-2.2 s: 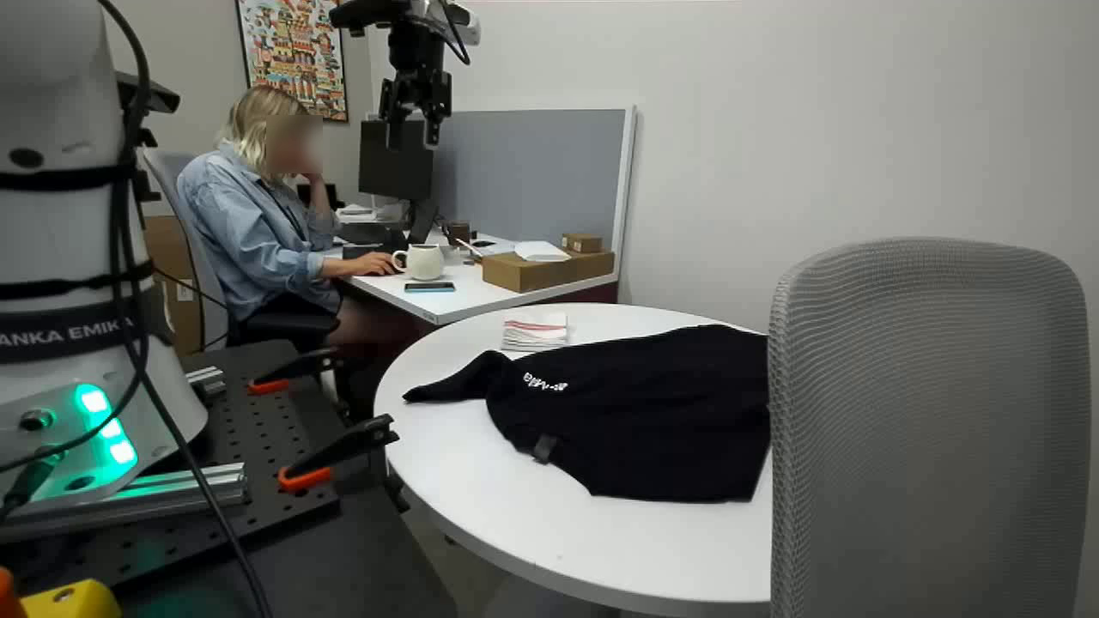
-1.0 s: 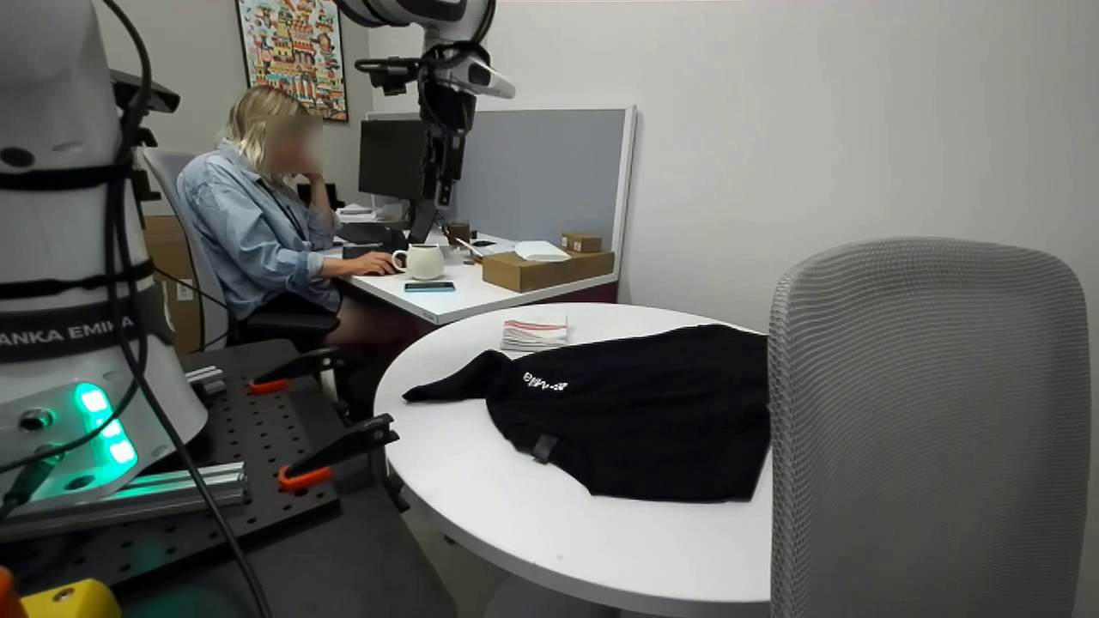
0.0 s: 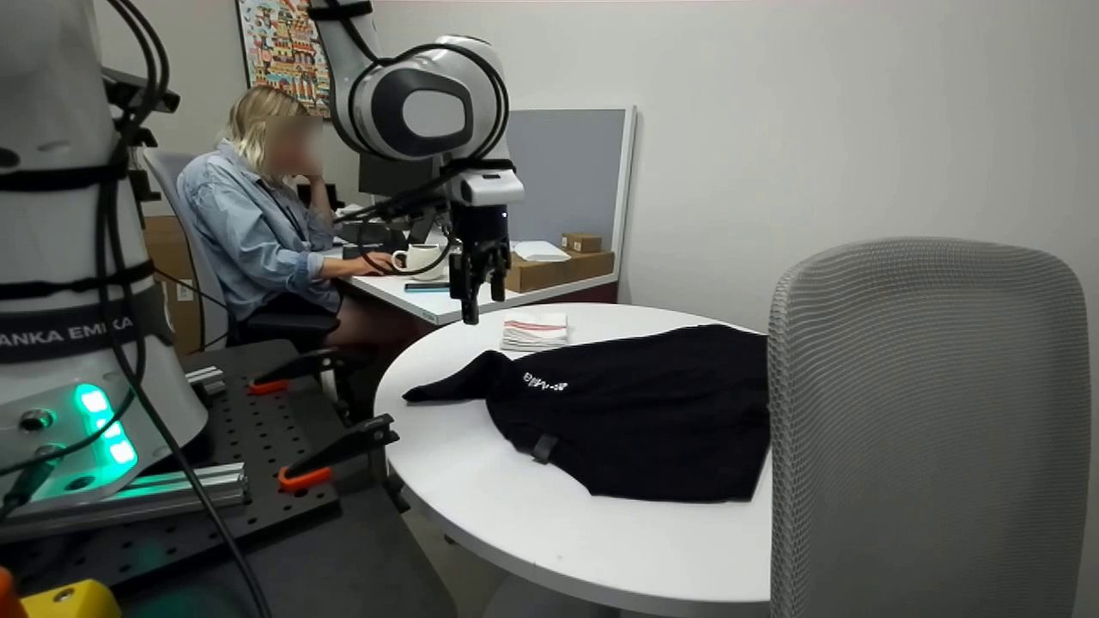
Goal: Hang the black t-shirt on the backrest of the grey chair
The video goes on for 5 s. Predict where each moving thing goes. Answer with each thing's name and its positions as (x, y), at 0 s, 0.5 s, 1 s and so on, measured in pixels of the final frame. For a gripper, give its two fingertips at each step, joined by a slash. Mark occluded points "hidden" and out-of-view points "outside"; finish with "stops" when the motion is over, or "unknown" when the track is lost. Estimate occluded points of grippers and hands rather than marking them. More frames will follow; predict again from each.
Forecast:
black t-shirt: (639, 409) (639, 409) (639, 409) (639, 409) (639, 408) (641, 406) (642, 396) (613, 358) (600, 312) (647, 261) (701, 223)
gripper: (473, 321)/(497, 300) (488, 374)/(531, 350) (483, 422)/(534, 397) (497, 455)/(550, 430) (523, 461)/(568, 436) (548, 445)/(566, 434) (556, 382)/(557, 380) (551, 276)/(552, 275) (575, 165)/(576, 164) (639, 10)/(639, 10) outside

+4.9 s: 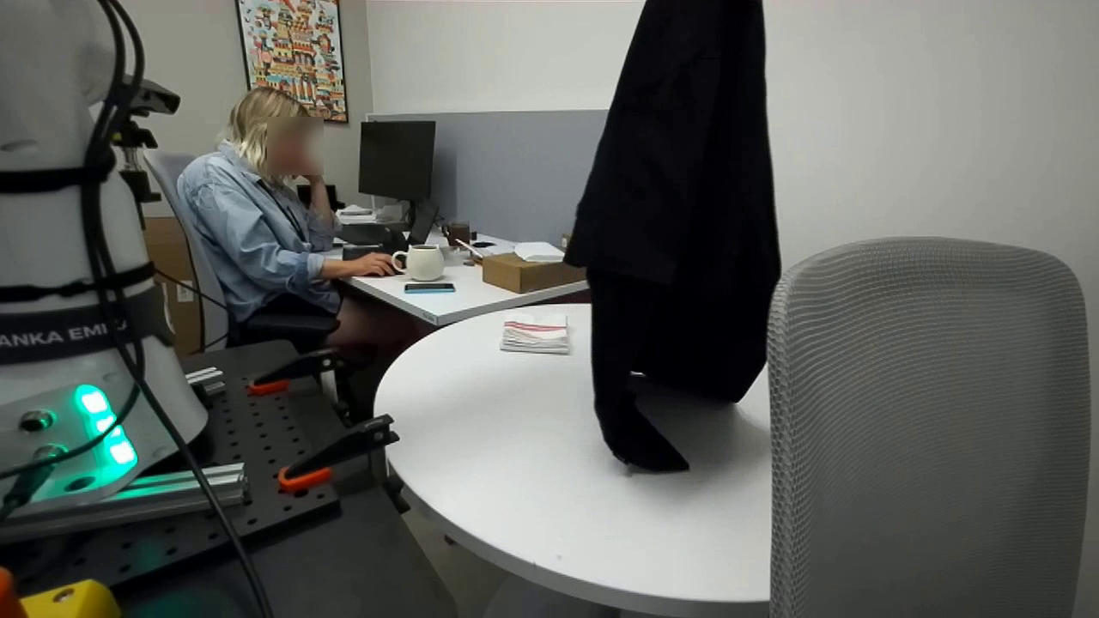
black t-shirt: (682, 223) (753, 222) (825, 221) (888, 224) (901, 247) (889, 278) (871, 331) (853, 384) (846, 410) stops
gripper: outside outside outside outside outside outside outside outside outside (973, 124)/(949, 123) (820, 158)/(798, 154)

